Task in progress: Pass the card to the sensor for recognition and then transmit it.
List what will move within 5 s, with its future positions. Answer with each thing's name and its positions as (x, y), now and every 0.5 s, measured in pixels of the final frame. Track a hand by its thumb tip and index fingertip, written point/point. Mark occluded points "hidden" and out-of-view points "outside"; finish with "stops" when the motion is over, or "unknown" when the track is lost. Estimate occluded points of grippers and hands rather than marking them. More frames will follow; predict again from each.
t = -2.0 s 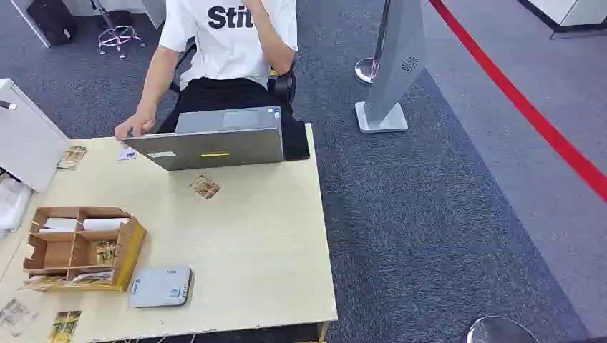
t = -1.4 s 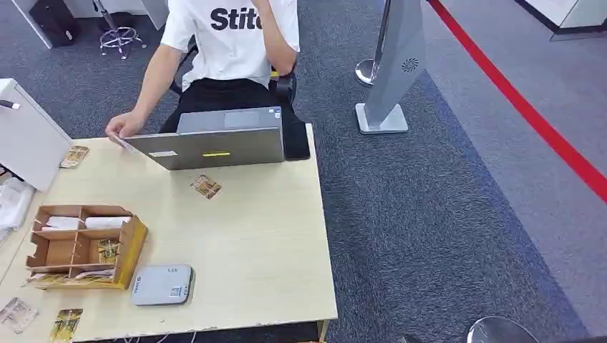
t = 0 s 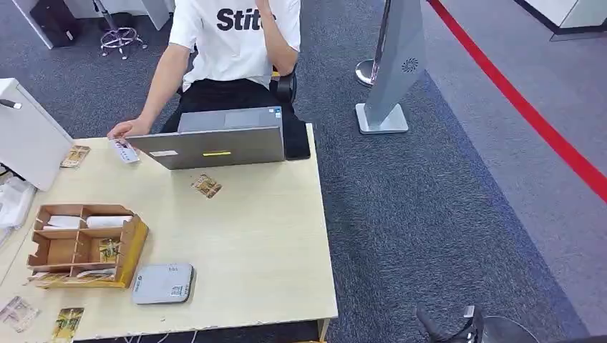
white ID card: (124, 150) (126, 147) (125, 147) (127, 145) (128, 144) (115, 124) (30, 104) (33, 91) (23, 76) (66, 141) (110, 206)
human hand on the left: (123, 137)/(109, 137) (127, 136)/(112, 135) (125, 135)/(110, 135) (128, 137)/(116, 138) (131, 139)/(121, 141) (112, 121)/(102, 123) (38, 99)/(22, 100) (42, 86)/(27, 86) (36, 85)/(23, 70) outside outside
left robot hand: outside outside outside outside outside outside outside (21, 100)/(9, 42) (20, 81)/(16, 67) (67, 145)/(62, 133) (115, 209)/(109, 198)
right robot hand: (420, 312)/(455, 342) (446, 316)/(477, 342) outside outside outside outside outside outside outside outside outside

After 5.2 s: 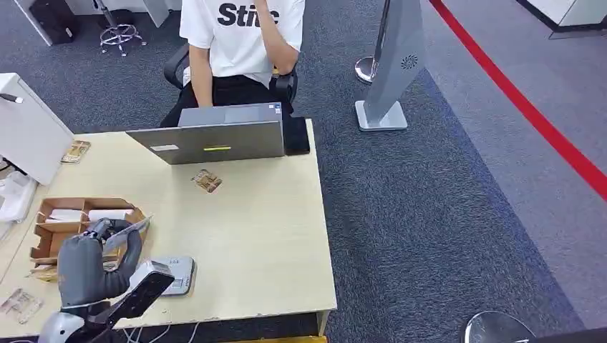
white ID card: (127, 232) (139, 251) (150, 270) (143, 262) (105, 213) (68, 164) (57, 145) (97, 147) (124, 148) stops
human hand on the left: outside outside outside outside outside (100, 106)/(55, 107) (84, 125)/(60, 126) (104, 141)/(94, 143) (156, 128)/(148, 132) outside outside
left robot hand: (134, 234)/(127, 225) (142, 253)/(137, 242) (150, 273)/(146, 260) (141, 265)/(137, 251) (105, 216)/(99, 202) (69, 166)/(62, 153) (51, 157)/(37, 114) (61, 164)/(32, 93) (86, 202)/(74, 132) (88, 246)/(101, 183) (71, 280)/(102, 219)

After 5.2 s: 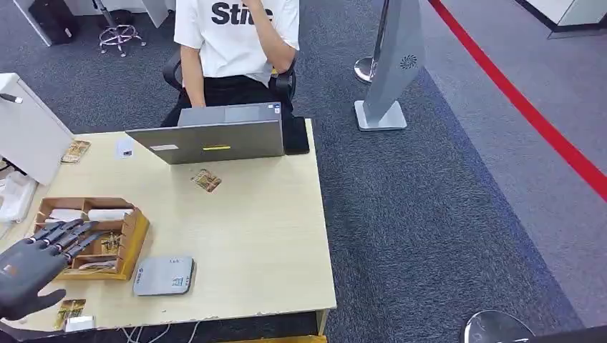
left robot hand: (64, 293)/(102, 234) (92, 308)/(115, 251) (103, 314)/(122, 256) (92, 307)/(101, 248) (80, 300)/(83, 242) (76, 300)/(77, 242) (77, 294)/(75, 236) (78, 291)/(73, 234) (88, 287)/(85, 229) (89, 288)/(86, 230) (86, 276)/(88, 261)

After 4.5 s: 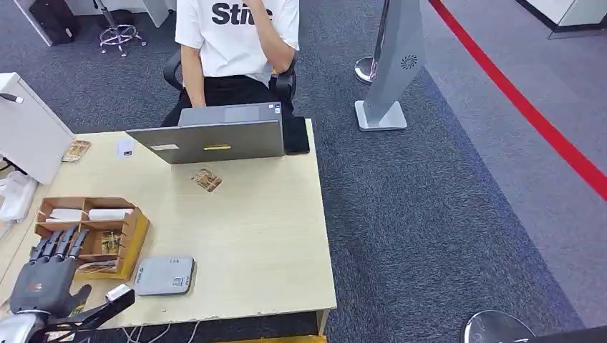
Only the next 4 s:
gold-brown printed card: hidden hidden hidden hidden (35, 174) (35, 103) (62, 71) hidden (74, 151)
human hand on the left: outside outside outside outside (53, 118)/(48, 129) (26, 94)/(25, 110) (45, 67)/(36, 76) (92, 135)/(77, 139) (82, 151)/(72, 162)
left robot hand: (89, 288)/(86, 230) (86, 276)/(88, 261) (81, 273)/(84, 261) (62, 237)/(65, 226) (35, 178)/(37, 166) (25, 120)/(19, 96) (55, 117)/(37, 67) (63, 119)/(14, 44) (51, 190)/(2, 171)

